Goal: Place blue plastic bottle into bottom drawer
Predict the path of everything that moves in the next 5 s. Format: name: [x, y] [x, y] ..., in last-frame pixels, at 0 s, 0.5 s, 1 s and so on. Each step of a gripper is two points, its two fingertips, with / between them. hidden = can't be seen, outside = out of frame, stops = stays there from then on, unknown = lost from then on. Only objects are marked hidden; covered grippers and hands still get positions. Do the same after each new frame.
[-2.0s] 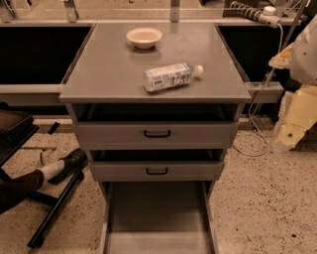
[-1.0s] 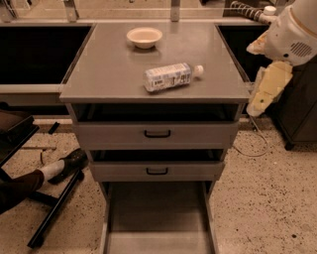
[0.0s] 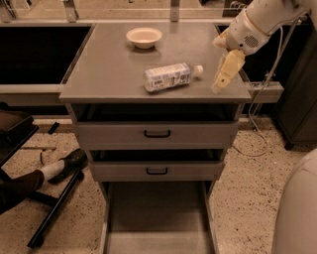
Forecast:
clear plastic bottle with blue label: [171, 77] [171, 77] [171, 77] [171, 77] [171, 77] [171, 77] [169, 72] [179, 66] [191, 63] [198, 74] [200, 97]
robot gripper with yellow fingers: [215, 90]/[213, 43] [214, 90]/[212, 43] [203, 89]/[202, 46] [189, 89]/[187, 48] [177, 89]/[175, 48] [173, 89]/[171, 53] [169, 84]/[167, 63] [179, 79]/[178, 56] [193, 77]/[191, 51] [205, 90]/[198, 60] [210, 113]/[198, 82]

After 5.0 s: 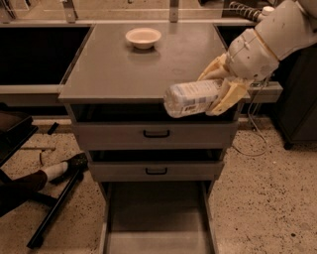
clear plastic bottle with blue label: [200, 97] [196, 107] [192, 126] [188, 151] [183, 176] [183, 179] [181, 190] [176, 200] [174, 203] [173, 205] [170, 208]
robot gripper with yellow fingers: [210, 113]/[198, 82] [207, 122]/[194, 92] [201, 142]/[190, 112] [195, 166]/[187, 138] [188, 191]/[184, 163] [187, 194]/[183, 167] [183, 204]/[182, 178] [177, 213]/[178, 189] [174, 217]/[176, 194] [173, 219]/[175, 197] [170, 221]/[174, 200]

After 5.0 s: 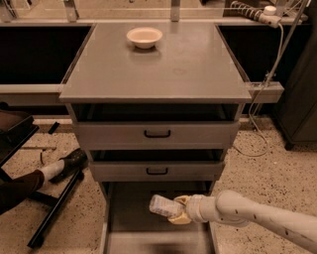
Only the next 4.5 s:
clear plastic bottle with blue label: [170, 208] [168, 219] [165, 229] [165, 230] [164, 229] [164, 230] [164, 231] stops
robot gripper with yellow fingers: [170, 221]/[174, 200] [167, 230]/[172, 211] [165, 242]/[169, 222] [164, 242]/[169, 223] [163, 241]/[169, 223] [163, 241]/[169, 224] [163, 242]/[169, 225] [163, 242]/[169, 225] [164, 245]/[172, 222] [165, 250]/[177, 218]

